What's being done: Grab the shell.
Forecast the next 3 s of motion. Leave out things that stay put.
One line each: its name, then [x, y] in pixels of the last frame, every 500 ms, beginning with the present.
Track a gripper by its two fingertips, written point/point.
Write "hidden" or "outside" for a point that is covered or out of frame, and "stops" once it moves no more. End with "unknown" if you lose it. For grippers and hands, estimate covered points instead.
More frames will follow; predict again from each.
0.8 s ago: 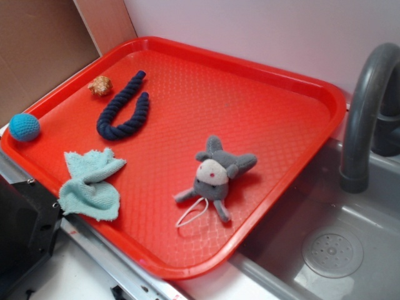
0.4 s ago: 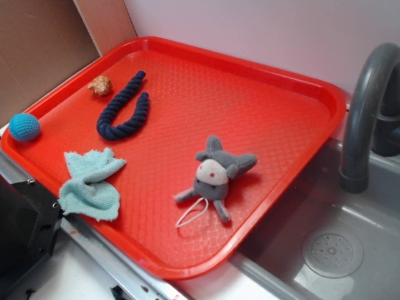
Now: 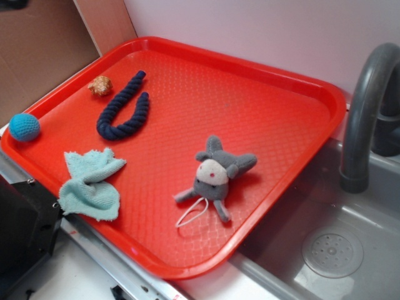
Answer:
brown seashell: [100, 86] [100, 86] [100, 86] [101, 86] [101, 86] [94, 63] [83, 21]
robot's right gripper: outside/[26, 1] [45, 47]/[89, 25] [61, 80]/[95, 55] [84, 96]/[115, 72] [92, 97]/[119, 77] [90, 90]/[115, 74] [86, 29]/[119, 17]

